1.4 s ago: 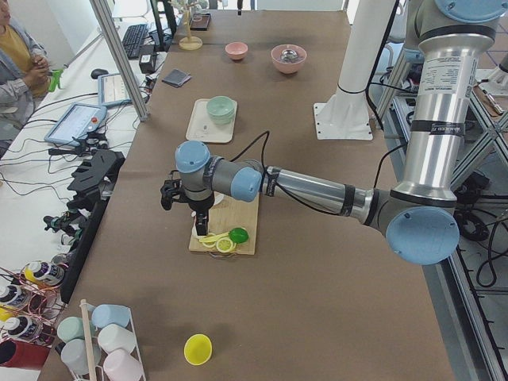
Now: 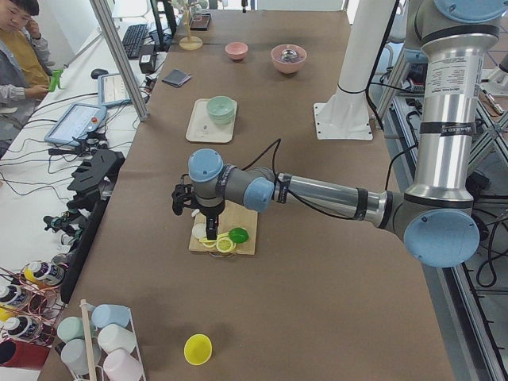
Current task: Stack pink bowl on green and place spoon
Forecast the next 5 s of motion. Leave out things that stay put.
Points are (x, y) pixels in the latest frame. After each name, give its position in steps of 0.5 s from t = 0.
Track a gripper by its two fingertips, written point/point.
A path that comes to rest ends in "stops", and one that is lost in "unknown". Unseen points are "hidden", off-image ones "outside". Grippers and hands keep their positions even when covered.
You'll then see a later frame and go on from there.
small pink bowl: (237, 51) (237, 51) (237, 51) (237, 51) (237, 51) (237, 51) (237, 51) (237, 51) (233, 50) (223, 56) (218, 71)
left gripper: (211, 240)/(212, 234) (210, 238)/(211, 233) (209, 237)/(209, 232) (209, 237)/(210, 231) (211, 237)/(212, 231) (214, 236)/(214, 231) (216, 236)/(217, 230) (219, 235)/(219, 230) (219, 232)/(220, 227) (218, 221)/(219, 216) (214, 211)/(216, 206)
right gripper: (244, 13)/(245, 11) (245, 13)/(246, 12) (246, 14)/(247, 12) (247, 16)/(248, 15) (247, 20)/(248, 19) (246, 26)/(247, 24) (242, 36)/(244, 33) (239, 46)/(240, 43) (234, 46)/(236, 44) (227, 53)/(229, 51) (223, 68)/(225, 67)

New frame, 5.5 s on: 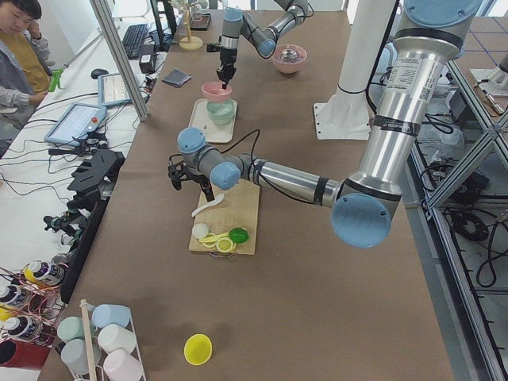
small pink bowl: (217, 91) (216, 95) (217, 98) (218, 101) stops
white spoon: (210, 204) (210, 204) (207, 199) (204, 191) (201, 183) (207, 144) (215, 101) (218, 101) (220, 106) stops
left gripper: (210, 202)/(212, 197) (210, 206)/(211, 201) (208, 203)/(209, 198) (205, 195)/(206, 191) (203, 187)/(204, 183) (208, 147)/(209, 144) (215, 102)/(216, 99) (216, 102)/(217, 98) (217, 106)/(217, 102) (217, 129)/(218, 124) (218, 177)/(219, 172)
right gripper: (223, 89)/(225, 88) (222, 92)/(225, 92) (220, 88)/(225, 87) (218, 78)/(226, 77) (215, 68)/(226, 67) (217, 55)/(228, 54) (220, 41)/(229, 40) (221, 39)/(230, 37) (222, 37)/(230, 35) (226, 33)/(232, 30) (234, 24)/(236, 22)

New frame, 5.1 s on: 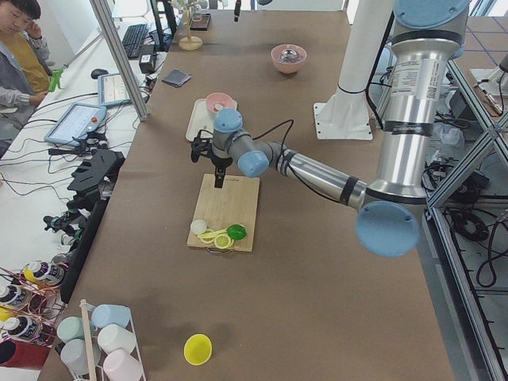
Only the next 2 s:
left gripper: (218, 188)/(219, 183) (214, 239)/(215, 233) (210, 286)/(212, 279) (210, 281)/(212, 274) (210, 279)/(212, 271)
right gripper: (236, 21)/(237, 20) (239, 15)/(240, 13) (241, 9)/(242, 7) outside outside

